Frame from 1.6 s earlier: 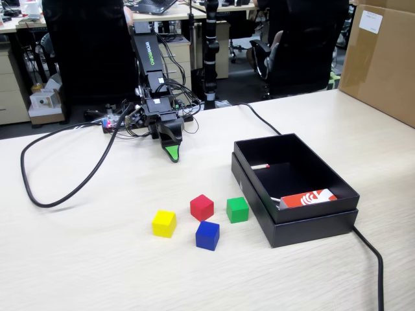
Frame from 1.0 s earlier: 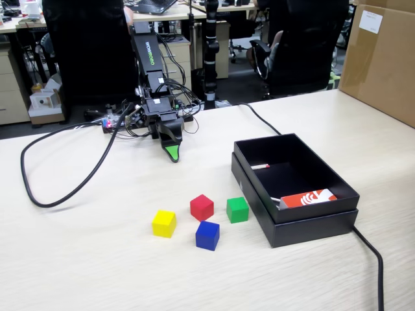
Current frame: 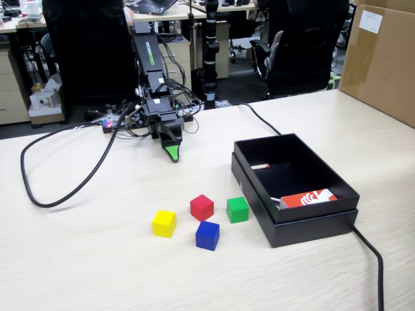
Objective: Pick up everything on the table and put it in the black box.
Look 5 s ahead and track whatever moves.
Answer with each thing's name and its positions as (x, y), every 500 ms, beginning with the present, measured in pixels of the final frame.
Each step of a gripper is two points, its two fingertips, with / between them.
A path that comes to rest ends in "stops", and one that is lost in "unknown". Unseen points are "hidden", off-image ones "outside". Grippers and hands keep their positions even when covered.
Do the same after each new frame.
yellow cube: (164, 224) (164, 224) (164, 224) (164, 224) (164, 224) (163, 223) (185, 183) (225, 137) (241, 151) (258, 166) (268, 174)
black robot gripper: (176, 161)/(178, 144) (176, 161)/(178, 144) (175, 159)/(178, 144) (171, 157)/(174, 154) (160, 186)/(157, 195) (160, 210)/(159, 225) (180, 183)/(185, 194) (210, 136)/(222, 138) (210, 135)/(224, 134) (209, 133)/(226, 129) (196, 150)/(214, 151)

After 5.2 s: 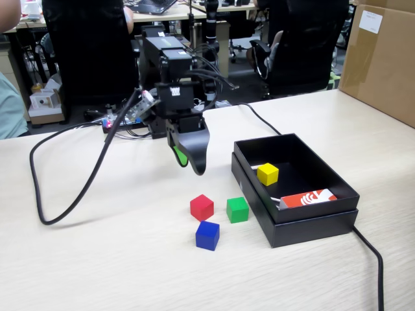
red cube: (202, 207) (202, 207) (200, 205) (248, 162) (273, 144) (267, 156) (264, 159) stops
green cube: (237, 210) (237, 210) (237, 210) (237, 210) (237, 210) (237, 210) (237, 210) (237, 209) (234, 206) (236, 167) (251, 144)
black robot gripper: (184, 167)/(200, 174) (189, 198)/(206, 213) (196, 205)/(204, 215) (241, 163)/(254, 169) (266, 144)/(281, 149) (261, 154)/(278, 160) (245, 158)/(264, 162) (222, 170)/(234, 174) (226, 191)/(236, 200) (231, 169)/(241, 177) (245, 146)/(258, 152)

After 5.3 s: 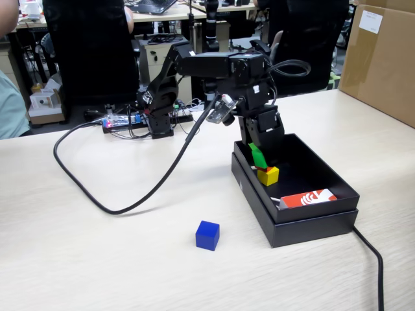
red cube: (264, 162) hidden (249, 167) stops
green cube: (263, 157) (263, 171) (262, 183) stops
blue cube: (207, 235) (207, 235) (207, 235) (207, 235) (207, 224) (207, 206) (222, 191) (241, 176) (255, 164) stops
black robot gripper: (258, 158)/(272, 165) (258, 168)/(271, 175) (236, 153)/(248, 155) (209, 183)/(214, 188) (201, 208)/(205, 219) (203, 203)/(208, 216) (219, 188)/(230, 198) (237, 170)/(255, 176) (244, 148)/(268, 148) (204, 119)/(220, 108) (169, 143)/(169, 131)

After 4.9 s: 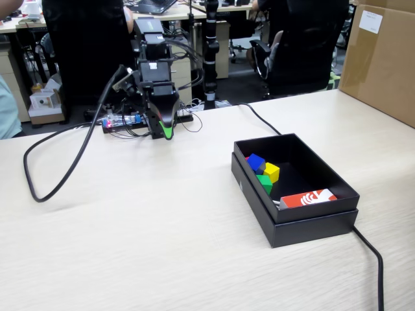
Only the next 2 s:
black robot gripper: (169, 139)/(169, 127) (169, 159)/(171, 148) (169, 163)/(172, 144) stops

